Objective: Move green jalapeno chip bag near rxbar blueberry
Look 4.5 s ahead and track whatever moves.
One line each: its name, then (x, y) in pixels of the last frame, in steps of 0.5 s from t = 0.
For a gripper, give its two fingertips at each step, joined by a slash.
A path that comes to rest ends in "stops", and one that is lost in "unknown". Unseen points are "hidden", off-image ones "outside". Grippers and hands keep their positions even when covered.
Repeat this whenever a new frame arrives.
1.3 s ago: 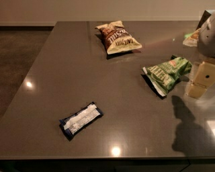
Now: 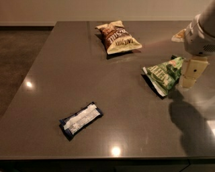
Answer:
green jalapeno chip bag: (169, 75) (169, 75) (169, 75) (169, 75) (169, 75) (167, 75) (157, 76) (142, 80) (127, 86) (118, 89)
robot gripper: (183, 89)/(172, 39) (182, 90)/(168, 45) (181, 91)/(164, 50) (177, 90)/(162, 55) (172, 86)/(162, 62) (166, 81)/(161, 69) (155, 80)/(151, 70) (139, 83)/(135, 73) (125, 88)/(121, 78) (117, 91)/(113, 81)

